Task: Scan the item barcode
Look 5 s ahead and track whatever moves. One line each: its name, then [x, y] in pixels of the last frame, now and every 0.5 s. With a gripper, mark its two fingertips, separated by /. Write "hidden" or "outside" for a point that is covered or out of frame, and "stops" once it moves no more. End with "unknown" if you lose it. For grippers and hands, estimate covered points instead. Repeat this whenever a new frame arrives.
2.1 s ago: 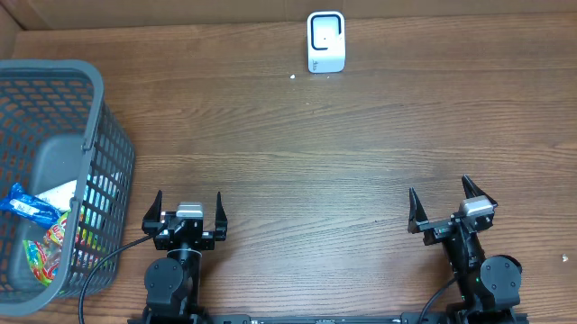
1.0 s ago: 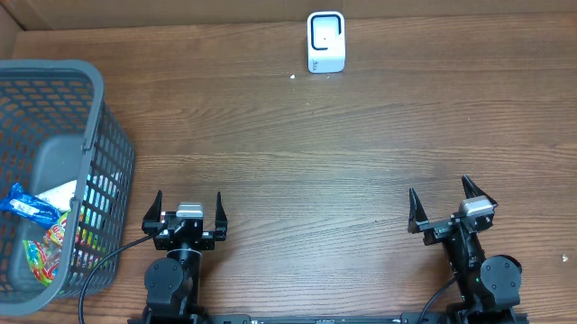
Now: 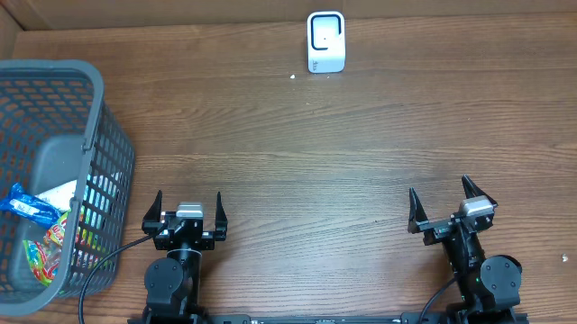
robot's left gripper: [165, 193]/[214, 194] [165, 193]/[214, 194] [168, 191]/[217, 194] [179, 187]/[229, 195] [160, 165]/[218, 176] [152, 115]/[216, 129] [105, 136]/[174, 124] outside outside/[28, 190] [33, 267]/[58, 220] [50, 271]/[75, 230]

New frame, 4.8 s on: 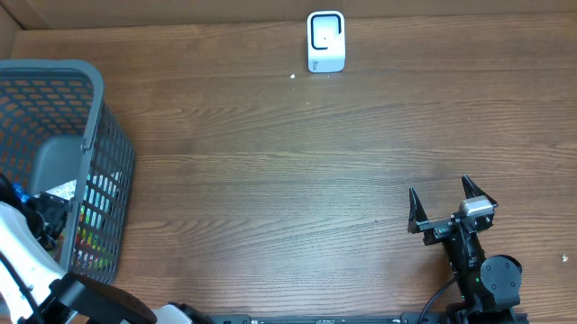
green Haribo candy bag: [59, 245] [61, 243] [63, 241] [45, 193] [27, 145] [27, 81] [188, 95] [258, 121] [280, 141] [289, 149] [289, 149]
robot's left gripper: [42, 266]/[68, 221] [49, 274]/[74, 235] [61, 273]/[81, 241] [75, 259]/[75, 259] [24, 200]/[25, 200] [21, 88]/[21, 87] [194, 108]/[194, 107] [258, 125]/[258, 124] [272, 139]/[284, 136] [265, 104]/[289, 99] [152, 64]/[182, 53]

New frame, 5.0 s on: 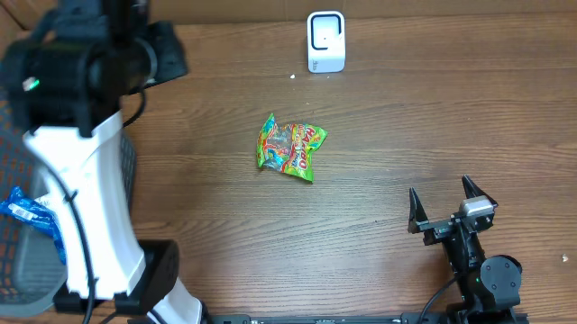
light teal packet: hidden [92, 205] [92, 205] [92, 205] [92, 205] [89, 204] [51, 185] [90, 168] [168, 154] [223, 155] [253, 175]
robot's left gripper: [144, 65]/[175, 53] outside/[20, 141] [27, 201]/[57, 156] [73, 220]/[97, 182] [83, 220]/[104, 188] [96, 206]/[96, 206] [66, 186]/[66, 186] [21, 101]/[21, 101] [172, 108]/[172, 108] [252, 156]/[252, 156] [271, 179]/[277, 179]

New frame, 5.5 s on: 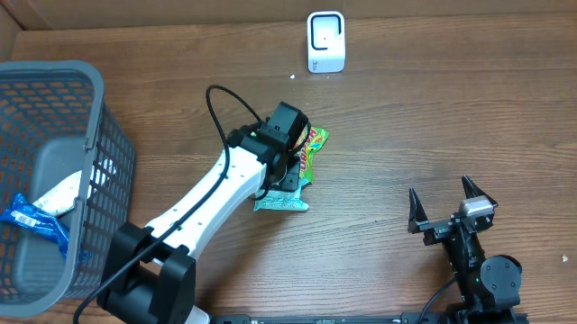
dark blue snack packet: [42, 224] [42, 224] [42, 224] [42, 224] hidden hidden hidden [38, 223] [29, 186] [86, 85] [197, 109]
robot's left gripper: [268, 177]/[286, 179] [231, 121]/[255, 119] [43, 150]/[80, 125] [25, 225]/[50, 193] [46, 235]/[69, 207] [68, 247]/[81, 234] [59, 252]/[81, 232] [71, 243]/[71, 243] [48, 197]/[48, 197] [74, 82]/[74, 82] [202, 124]/[203, 124]

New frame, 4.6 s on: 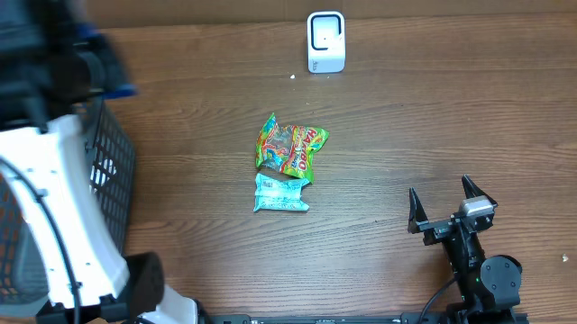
dark blue snack packet: [101, 61] [221, 121] [231, 160] [235, 176] stops
white tube with gold cap: [68, 192] [68, 192] [68, 192] [68, 192] [68, 192] [68, 192] [68, 192] [68, 192] [68, 192] [76, 190] [105, 163]
robot's left gripper: [117, 68]/[117, 68] [209, 138]/[209, 138] [208, 174]/[230, 173] [200, 129]/[224, 128] [57, 95]/[111, 70] [10, 196]/[37, 146] [57, 205]/[62, 160] [79, 212]/[79, 170] [80, 201]/[80, 185] [87, 184]/[87, 182] [60, 145]/[61, 144]

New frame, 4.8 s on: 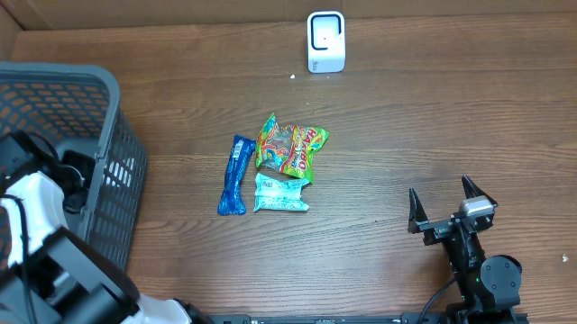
white tube with gold cap: [87, 187] [133, 126] [201, 87] [331, 131] [352, 153] [357, 156] stops
robot's left gripper: [97, 174]/[97, 173] [24, 116]/[26, 114] [225, 88]/[226, 89] [340, 138]/[341, 138] [350, 161]/[356, 162] [343, 152]/[370, 154] [252, 91]/[292, 93] [206, 147]/[237, 152] [163, 155]/[194, 156] [140, 158]/[170, 156] [154, 149]/[182, 147]

